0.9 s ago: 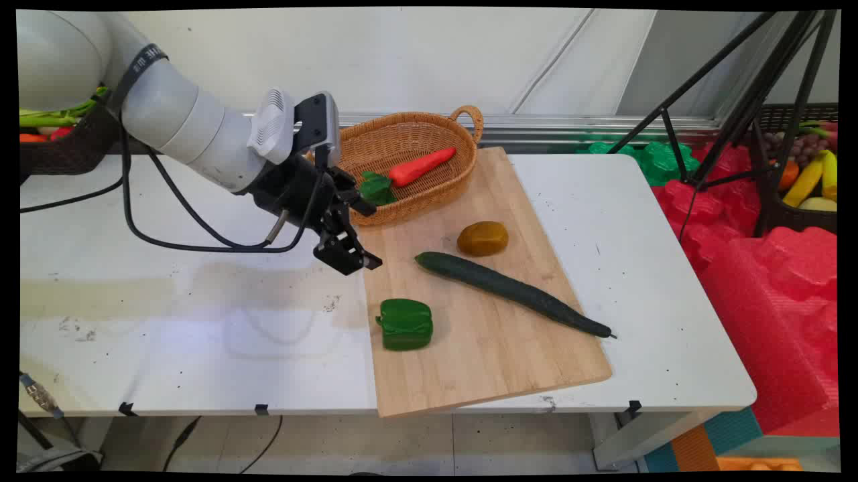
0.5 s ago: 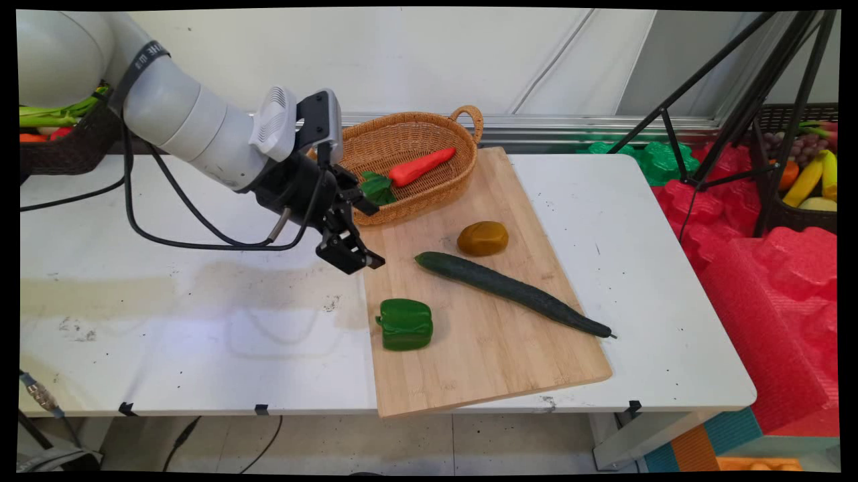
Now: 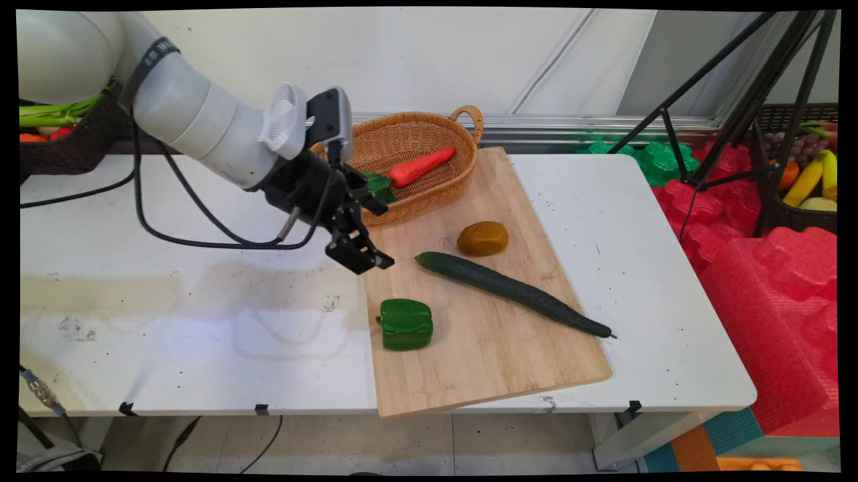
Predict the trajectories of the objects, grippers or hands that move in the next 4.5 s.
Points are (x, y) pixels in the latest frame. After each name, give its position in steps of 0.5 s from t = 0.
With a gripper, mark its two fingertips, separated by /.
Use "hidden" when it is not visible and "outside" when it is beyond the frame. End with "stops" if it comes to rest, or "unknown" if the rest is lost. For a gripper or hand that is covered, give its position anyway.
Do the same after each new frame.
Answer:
long dark green cucumber: (511, 289) (511, 289) (511, 289) (511, 289) (511, 289) (512, 272) (507, 237) (475, 171) (437, 137) (423, 157)
black robot gripper: (391, 264)/(385, 210) (430, 256)/(426, 205) (458, 274)/(457, 225) (485, 294)/(487, 246) (504, 308)/(508, 264) (505, 286)/(509, 255) (498, 248)/(501, 225) (467, 182)/(471, 161) (433, 150)/(436, 130) (420, 166)/(422, 146)

